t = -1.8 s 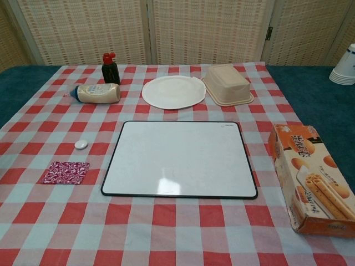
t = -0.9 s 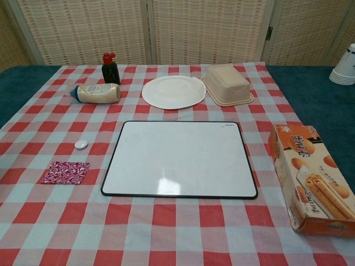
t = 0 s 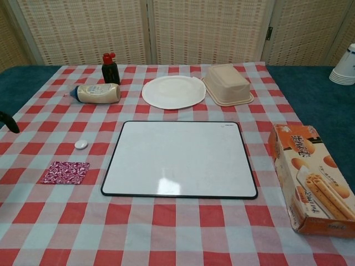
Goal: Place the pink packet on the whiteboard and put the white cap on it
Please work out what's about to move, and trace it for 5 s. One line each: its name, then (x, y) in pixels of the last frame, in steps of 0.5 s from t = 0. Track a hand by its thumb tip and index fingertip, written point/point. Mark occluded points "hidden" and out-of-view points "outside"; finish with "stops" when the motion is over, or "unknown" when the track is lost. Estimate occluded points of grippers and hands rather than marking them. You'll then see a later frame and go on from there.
pink patterned packet: (65, 173) (65, 173) (65, 173) (65, 173) (65, 173) (65, 173) (65, 173) (65, 173) (65, 172) (65, 172) (92, 157)
five-fingered robot hand: (0, 166)/(17, 131) (21, 186)/(47, 153) (43, 183)/(66, 150) (52, 185)/(73, 154) (55, 185)/(74, 156) (55, 183)/(72, 156) (54, 182)/(71, 157) (52, 184)/(69, 159) (52, 184)/(67, 160) (51, 183)/(66, 161) (78, 166)/(91, 146)

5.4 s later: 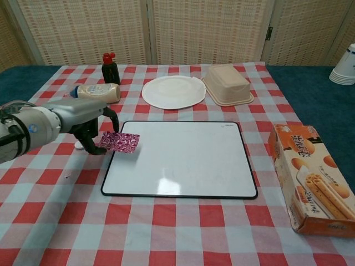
pink patterned packet: (119, 142) (149, 139) (160, 145) (169, 153) stops
five-fingered robot hand: (105, 150)/(116, 132) (139, 147)/(145, 130) (151, 154)/(155, 136) (160, 163)/(165, 141) (141, 150)/(146, 127) (98, 131)/(103, 113) (82, 146)/(88, 132) (79, 146)/(84, 132) (77, 147)/(83, 134) (78, 150)/(83, 137) (79, 151)/(83, 139)

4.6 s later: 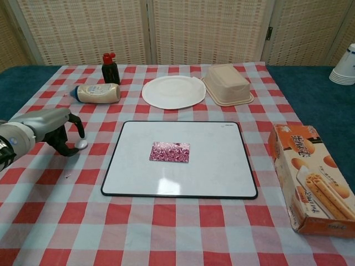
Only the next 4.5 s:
white round cap: (81, 145) (81, 145) (81, 145) (93, 140) (145, 144) (166, 147) (176, 150) stops
five-fingered robot hand: (78, 150)/(83, 137) (79, 152)/(83, 139) (81, 151)/(84, 140) (93, 146)/(96, 134) (144, 151)/(147, 137) (166, 154)/(168, 141) (175, 157)/(178, 144) (172, 156)/(178, 135) (123, 132)/(131, 96) (83, 114)/(93, 65)

